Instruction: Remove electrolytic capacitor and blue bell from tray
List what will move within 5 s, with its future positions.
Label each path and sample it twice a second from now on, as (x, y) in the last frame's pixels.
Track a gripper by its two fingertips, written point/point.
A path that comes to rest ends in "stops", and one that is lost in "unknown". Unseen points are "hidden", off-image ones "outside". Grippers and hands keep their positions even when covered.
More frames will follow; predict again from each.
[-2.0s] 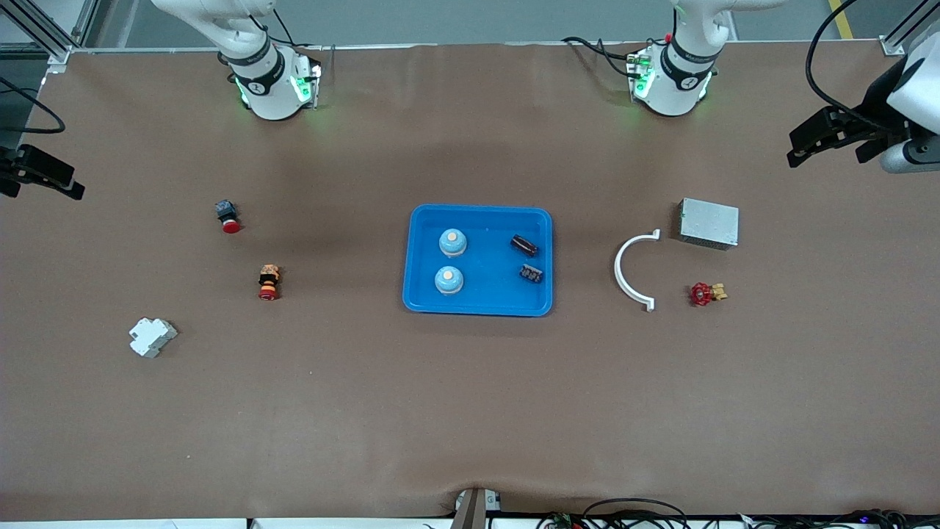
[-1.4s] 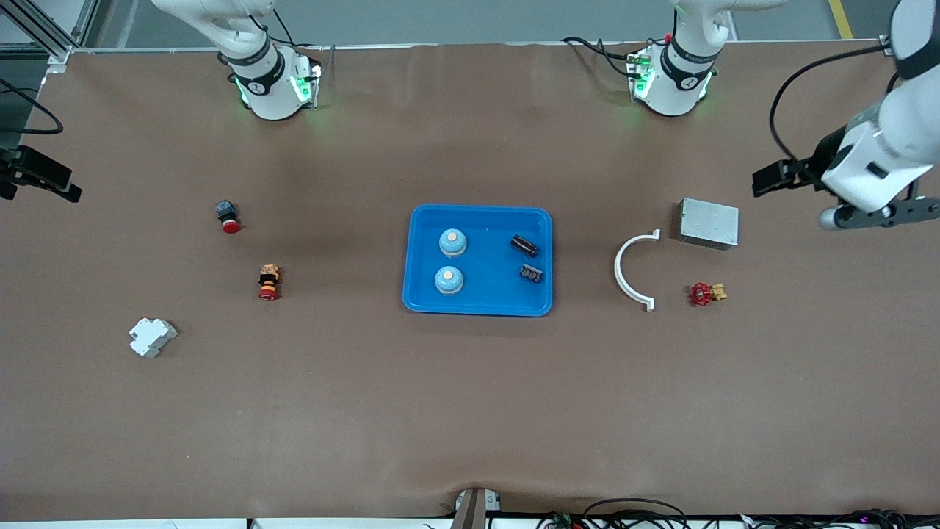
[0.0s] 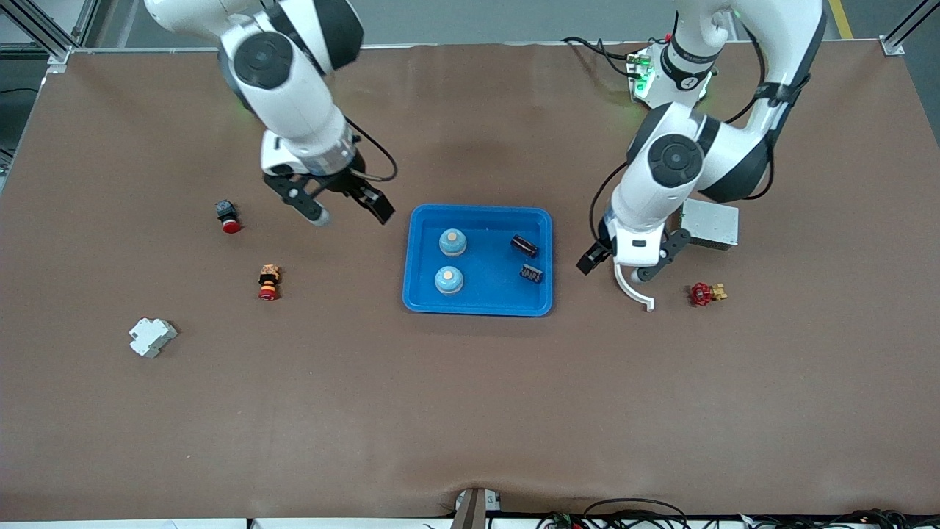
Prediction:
blue bell with cream button: (448, 279) (448, 279) (448, 279) (448, 279) (448, 279) (448, 279) (448, 279) (448, 280) (446, 281) (428, 282) (352, 287)
robot's left gripper: (587, 268)/(614, 243) (554, 283)/(574, 253) (534, 289)/(547, 260) (525, 286)/(535, 262) (527, 282)/(532, 270) (565, 307)/(568, 293) (629, 300)/(630, 284) (667, 297)/(669, 282) (661, 287)/(664, 274) (655, 281)/(658, 268) (653, 290)/(661, 260)
robot's right gripper: (350, 193)/(384, 219) (403, 217)/(432, 241) (415, 238)/(444, 263) (421, 253)/(449, 278) (423, 259)/(450, 283) (429, 264)/(455, 289) (434, 265)/(460, 290) (438, 270)/(458, 289) (442, 272)/(459, 289) (426, 268)/(446, 286) (332, 273)/(360, 287)

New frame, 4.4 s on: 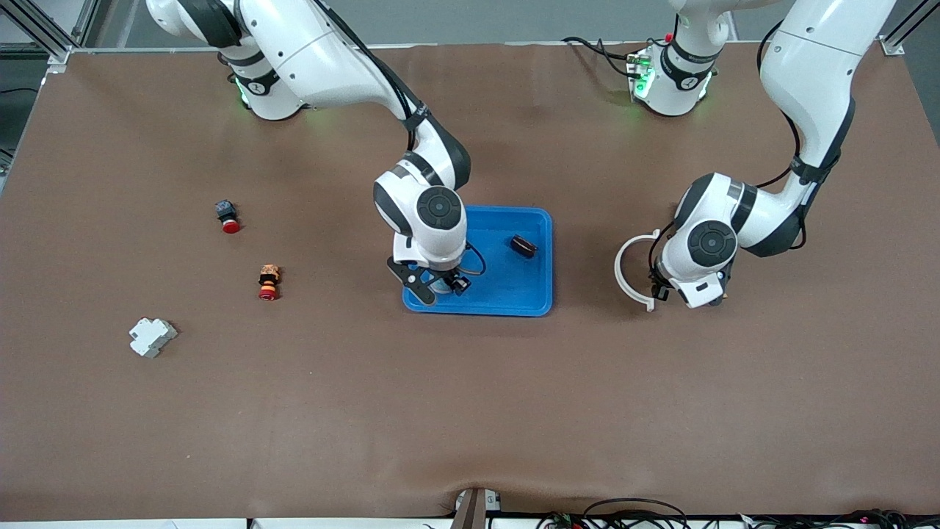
blue bell with cream button: (444, 281) (367, 286) (294, 290) (220, 295) (188, 292) (192, 290) (200, 294) (206, 297) (211, 299) stops
robot's left gripper: (656, 282)/(660, 269) (652, 288)/(660, 262) (650, 291)/(663, 254) (642, 283)/(657, 244) (603, 283)/(615, 243) (564, 287)/(577, 249) (541, 295)/(551, 257) (516, 273)/(528, 241) (522, 256)/(528, 240) (531, 272)/(534, 261) (586, 314)/(588, 301)
robot's right gripper: (433, 269)/(452, 287) (356, 271)/(382, 286) (246, 278)/(278, 287) (191, 290)/(222, 294) (173, 293)/(202, 295) (183, 288)/(210, 291) (188, 291)/(214, 295) (196, 295)/(221, 299) (200, 295)/(225, 300) (204, 299)/(228, 303) (206, 302)/(230, 306)

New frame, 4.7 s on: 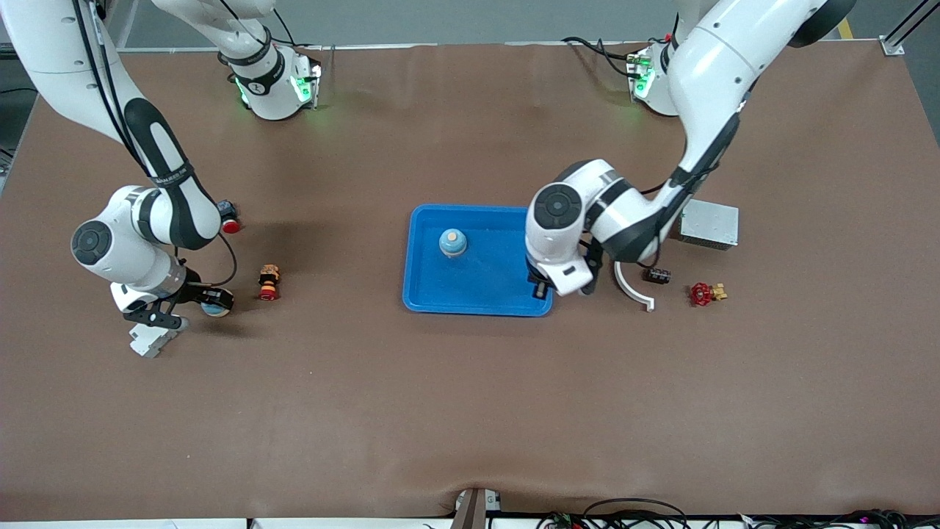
robot's left gripper: (542, 287)/(545, 275) (617, 320)/(619, 307) (672, 328)/(675, 315) (708, 326)/(714, 313) (733, 317)/(741, 307) (735, 319)/(746, 312) (746, 320)/(759, 315) (743, 319)/(756, 316) (738, 323)/(766, 315) (744, 330)/(786, 318) (753, 324)/(797, 308)
robot's right gripper: (205, 301)/(228, 305) (206, 303)/(230, 307) (204, 302)/(231, 307) (199, 303)/(233, 309) (183, 309)/(219, 314) (178, 300)/(216, 310) (270, 271)/(306, 290) (342, 248)/(376, 271) (391, 238)/(423, 260) (419, 235)/(448, 257) (430, 230)/(458, 252)

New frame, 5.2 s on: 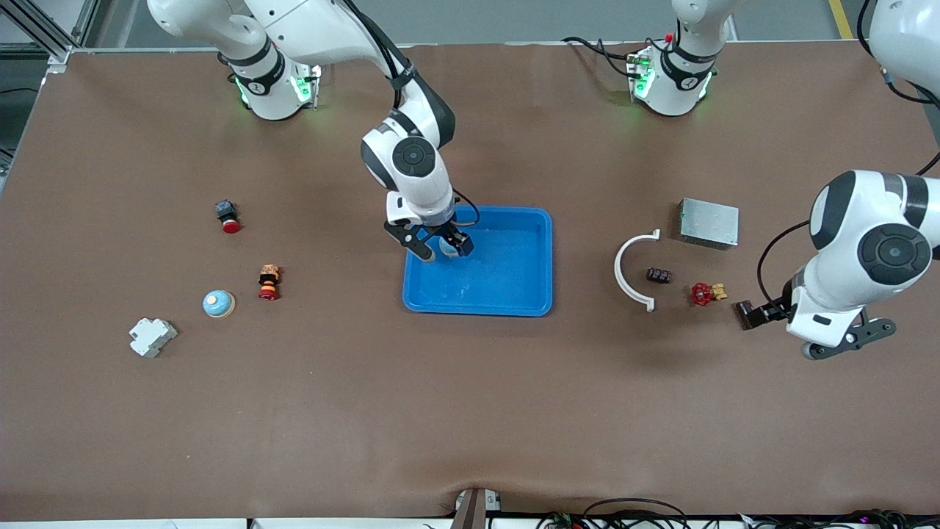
blue bell with cream button: (452, 242) (452, 242) (452, 242) (451, 245) (448, 251) (383, 278) (293, 303) (256, 318) (219, 333) (190, 346) (191, 349)
robot's left gripper: (760, 320)/(805, 302) (761, 306)/(809, 288) (782, 293)/(835, 273) (794, 280)/(849, 260) (768, 270)/(826, 254) (768, 271)/(824, 255) (785, 264)/(845, 250) (789, 222)/(847, 213) (775, 204)/(835, 199) (776, 192)/(838, 189) (783, 182)/(846, 179)
robot's right gripper: (434, 230)/(462, 251) (435, 235)/(463, 255) (436, 234)/(463, 254) (442, 236)/(462, 251) (441, 243)/(460, 258) (384, 270)/(406, 284) (270, 300)/(296, 311) (188, 316)/(215, 322) (179, 333)/(205, 340) (180, 344)/(204, 352) (181, 348)/(205, 355)

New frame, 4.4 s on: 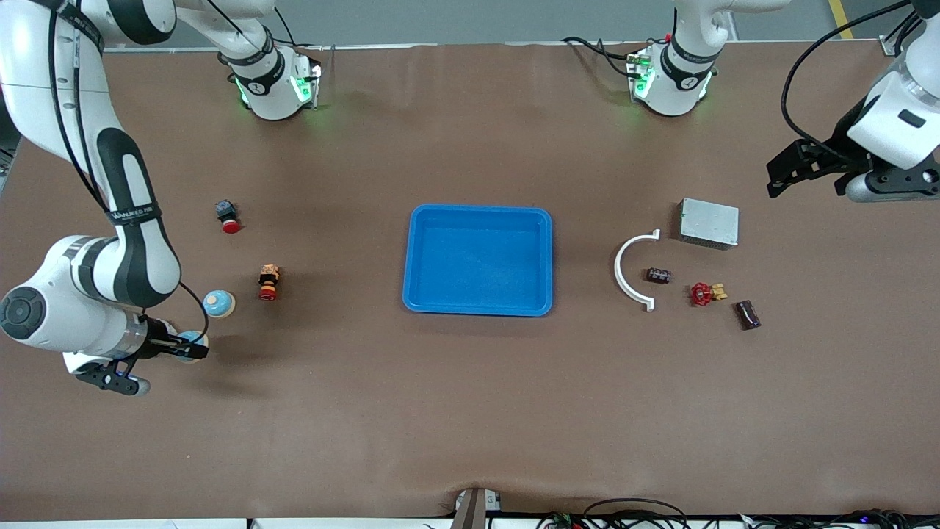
robot's left gripper: (772, 194)/(833, 192) (783, 184)/(846, 181) (789, 176)/(854, 172) (791, 172)/(856, 168) stops
robot's right gripper: (179, 345)/(204, 352) (182, 345)/(206, 353) (182, 350)/(205, 357) (181, 353)/(204, 360) (188, 355)/(210, 363) (188, 356)/(212, 365) (186, 356)/(217, 368) (183, 361)/(216, 368) (149, 370)/(190, 371) (105, 361)/(153, 358) (67, 322)/(120, 318)

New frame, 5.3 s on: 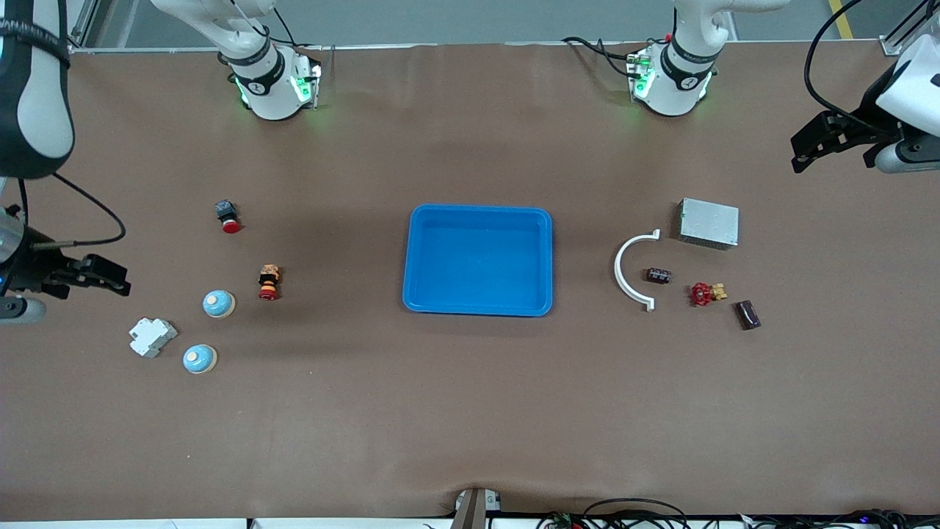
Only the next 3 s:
robot's right gripper: (70, 293)/(126, 290) (55, 257)/(115, 254) (57, 238)/(116, 238) (53, 209)/(111, 209) (46, 191)/(104, 192) stops

